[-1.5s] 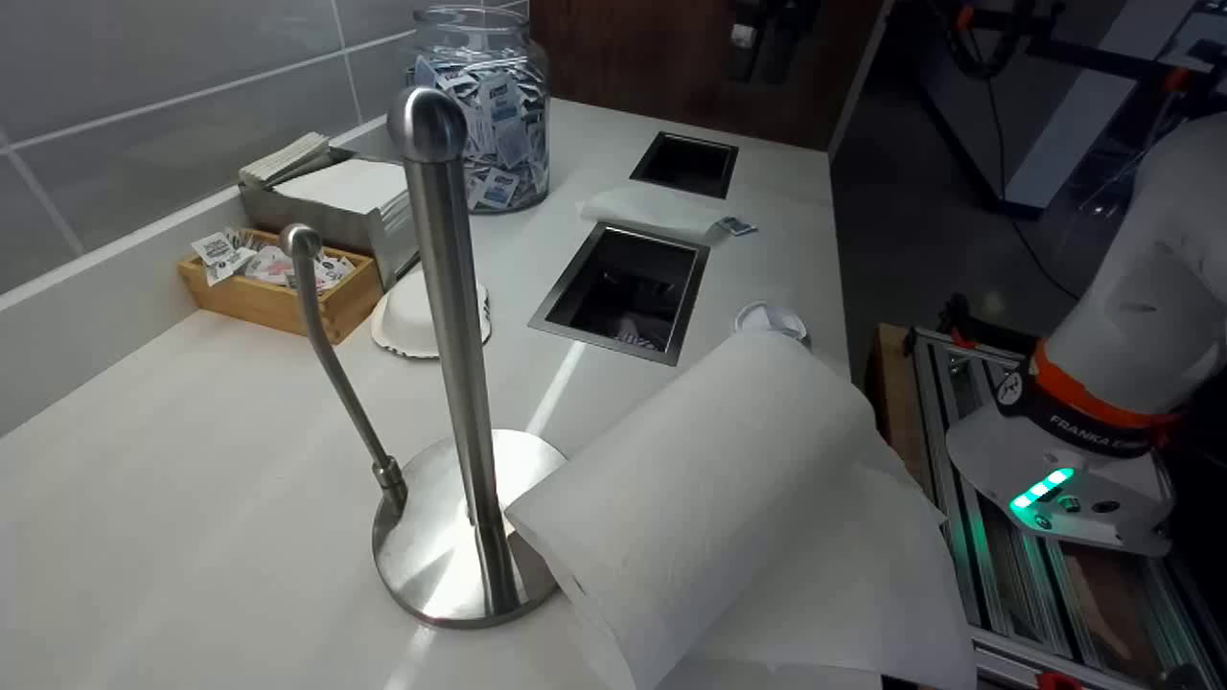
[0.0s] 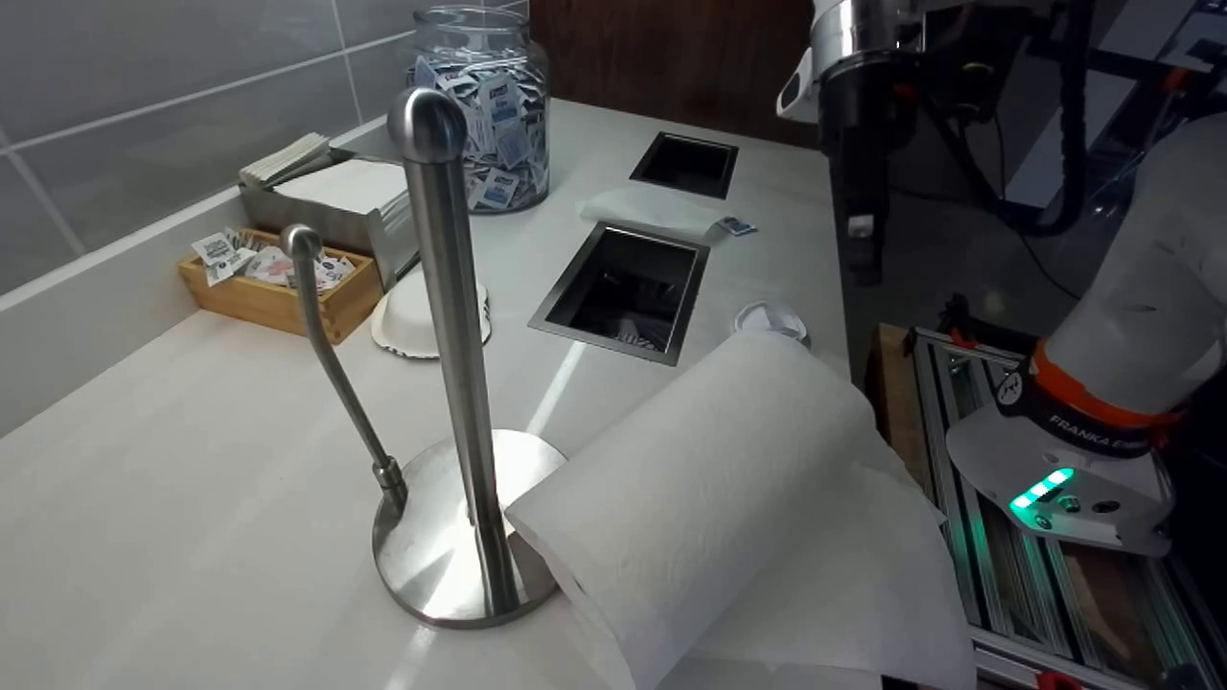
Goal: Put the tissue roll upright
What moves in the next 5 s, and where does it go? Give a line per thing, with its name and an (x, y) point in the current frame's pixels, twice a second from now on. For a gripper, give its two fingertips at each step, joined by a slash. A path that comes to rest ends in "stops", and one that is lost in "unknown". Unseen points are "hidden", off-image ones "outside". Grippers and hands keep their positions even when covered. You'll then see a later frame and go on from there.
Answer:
white paper towel roll: (698, 502) (698, 502) (698, 502) (698, 502) (698, 502) (698, 502) (691, 506) (689, 507) (699, 498) (714, 484) (714, 444)
gripper: (865, 283)/(860, 269) (837, 324)/(834, 296) (834, 324)/(828, 297) (814, 343)/(798, 319) (792, 358)/(772, 333) (782, 375)/(758, 350) (771, 384)/(745, 354) (765, 392)/(740, 361) (751, 388)/(738, 369) (763, 363)/(756, 343) (765, 301)/(763, 273)

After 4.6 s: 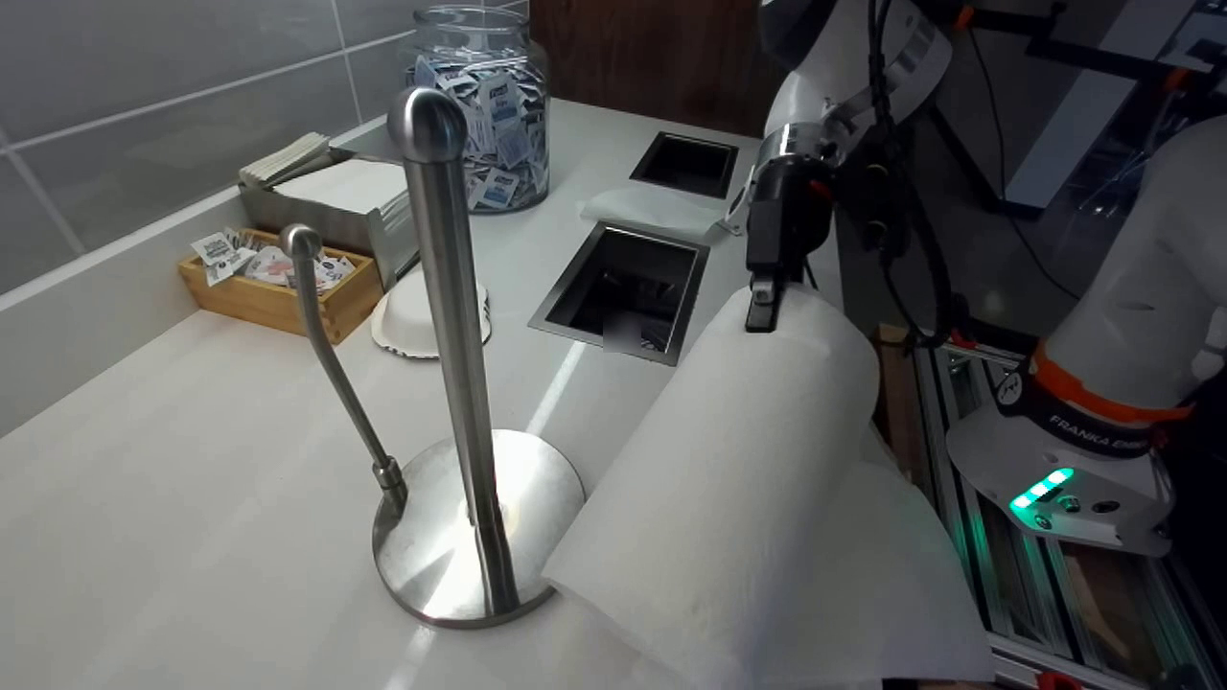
white paper towel roll: (717, 481) (719, 434) (742, 388) (759, 345) (730, 341) (712, 323) (719, 341) (728, 357) stops
gripper: (764, 353)/(757, 332) (767, 284)/(766, 255) (805, 212)/(813, 187) (810, 187)/(823, 181) (754, 201)/(761, 220) (729, 194)/(732, 222) (721, 216)/(724, 246) (736, 188)/(748, 254) (735, 156)/(751, 244) (719, 142)/(716, 223) (697, 122)/(671, 192)

